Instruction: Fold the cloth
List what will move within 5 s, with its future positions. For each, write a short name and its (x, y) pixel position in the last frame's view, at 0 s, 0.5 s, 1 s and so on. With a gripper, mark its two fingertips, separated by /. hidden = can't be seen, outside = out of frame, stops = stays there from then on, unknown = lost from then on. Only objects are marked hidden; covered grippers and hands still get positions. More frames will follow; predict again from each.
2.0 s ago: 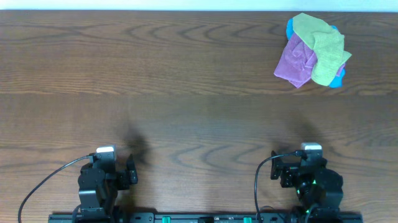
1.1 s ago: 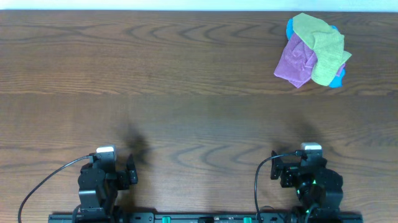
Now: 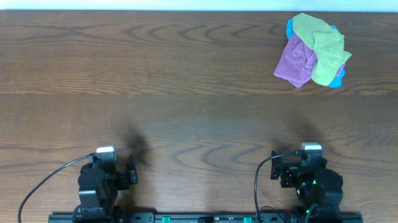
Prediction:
robot's right gripper: (273, 152)/(304, 151) (274, 151)/(305, 150) (275, 151)/(306, 151) (282, 138)/(315, 140) (299, 109)/(337, 112) (303, 73)/(340, 82) (304, 42)/(335, 53) (297, 32)/(324, 41) (311, 38)/(318, 41) (334, 24)/(334, 24) (336, 33)/(336, 33)

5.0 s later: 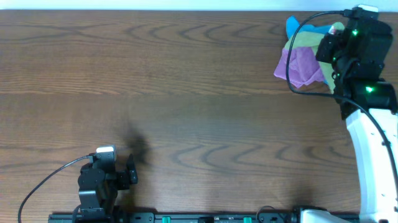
green cloth: (325, 53) (336, 52) (271, 77) (200, 108) (183, 114) (179, 114) (178, 113) (182, 114) (185, 114) stops
purple cloth: (306, 62) (305, 69) (302, 71) (298, 73) stops
robot's left gripper: (101, 158)/(132, 156) (101, 158)/(132, 156) (101, 158)/(132, 156) (94, 159)/(125, 155) (94, 159)/(125, 155) (94, 159)/(125, 155) (95, 158)/(126, 155) (98, 150)/(128, 146) (115, 131)/(143, 124) (135, 140)/(157, 126) (136, 144)/(157, 129)
robot's right gripper: (336, 33)/(336, 33) (351, 4)/(351, 4) (266, 41)/(266, 41) (184, 81)/(184, 81) (159, 73)/(159, 73) (143, 82)/(143, 82) (206, 36)/(239, 28) (203, 77)/(231, 73) (209, 103)/(228, 105) (209, 122)/(224, 127) (203, 124)/(217, 128)

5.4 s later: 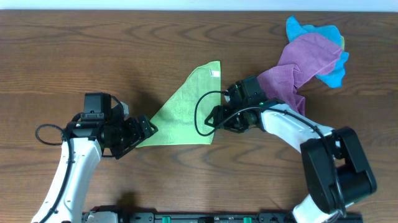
green cloth: (187, 114) (186, 114) (188, 117) (196, 127) (199, 127) (199, 126) (200, 126) (201, 125) (204, 123) (209, 120) (206, 119)
robot's left gripper: (136, 144)/(157, 129) (136, 143)/(157, 129) (136, 140)/(157, 126) (137, 137)/(158, 123) (152, 151)/(167, 135) (163, 155)/(176, 138) (175, 152)/(188, 135) (187, 144)/(191, 139) (189, 137)/(189, 137) (185, 129)/(185, 129) (175, 115)/(175, 115)
robot's right gripper: (205, 122)/(219, 126) (208, 123)/(208, 123) (208, 116)/(208, 116) (212, 111)/(212, 111) (215, 111)/(215, 111) (216, 111)/(216, 111) (216, 111)/(216, 111) (215, 111)/(216, 111) (223, 114)/(224, 114) (236, 123)/(251, 124) (223, 144)/(235, 147)

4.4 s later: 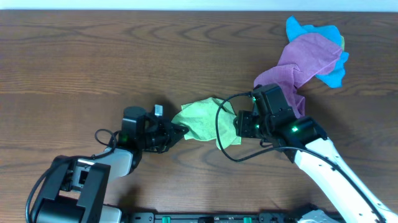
green cloth: (210, 120) (206, 120) (206, 119) (204, 118) (204, 118) (206, 120) (206, 95) (206, 71) (200, 51) (194, 62) (193, 88)
robot's left gripper: (188, 130)/(188, 130) (175, 115)/(175, 115) (175, 115)/(175, 115) (176, 111)/(176, 111) (176, 112)/(176, 111) (176, 111)/(177, 111) (176, 86)/(176, 86) (165, 64)/(165, 63) (155, 34)/(155, 34) (154, 58)/(154, 57) (160, 97)/(160, 96)
robot's right gripper: (234, 122)/(248, 123) (227, 142)/(240, 145) (206, 151)/(218, 155) (195, 148)/(206, 153) (198, 142)/(206, 145) (213, 143)/(213, 143) (236, 109)/(236, 109) (234, 68)/(234, 68) (224, 42)/(224, 42) (225, 65)/(225, 65) (227, 93)/(227, 93)

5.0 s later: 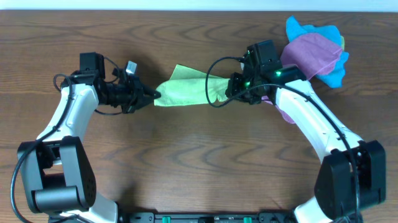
green cloth: (193, 88) (199, 103) (202, 115) (204, 126) (205, 128) (205, 128) (205, 128) (206, 124) (206, 115) (207, 106) (208, 101)
robot's left gripper: (160, 97)/(160, 96) (158, 118)/(158, 117) (160, 144)/(161, 144) (161, 151)/(161, 151) (159, 152)/(160, 152) (160, 152)/(160, 151) (160, 151)/(161, 151) (162, 145)/(163, 145) (161, 120)/(162, 120) (168, 99)/(168, 99) (168, 90)/(168, 90)
robot's right gripper: (227, 93)/(227, 93) (231, 111)/(231, 111) (234, 141)/(234, 141) (237, 149)/(247, 151) (242, 154)/(260, 157) (230, 164)/(243, 170) (232, 169)/(232, 169) (241, 159)/(241, 159) (243, 132)/(243, 132) (246, 110)/(246, 110) (245, 91)/(245, 91)

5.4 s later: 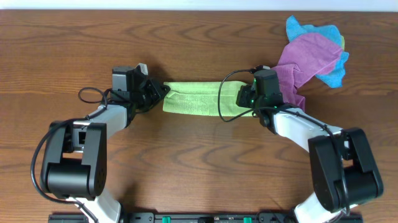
green cloth: (208, 98) (207, 97) (206, 97) (206, 97) (206, 97) (206, 96) (206, 96) (204, 93) (196, 90) (187, 92) (185, 94)
robot's left gripper: (168, 89)/(168, 88) (159, 88)/(169, 79) (156, 80)/(163, 73) (171, 86)/(171, 86) (169, 93)/(169, 93) (168, 94)/(168, 94) (168, 96)/(168, 95) (168, 96)/(168, 96) (168, 94)/(168, 94) (168, 94)/(168, 94) (165, 87)/(166, 87)
robot's right gripper: (243, 90)/(243, 90) (242, 86)/(250, 87) (242, 83)/(262, 87) (234, 97)/(254, 110) (233, 104)/(251, 119) (234, 102)/(250, 117) (236, 96)/(241, 100) (237, 91)/(237, 91) (215, 76)/(215, 76) (190, 78)/(190, 78) (181, 88)/(181, 88)

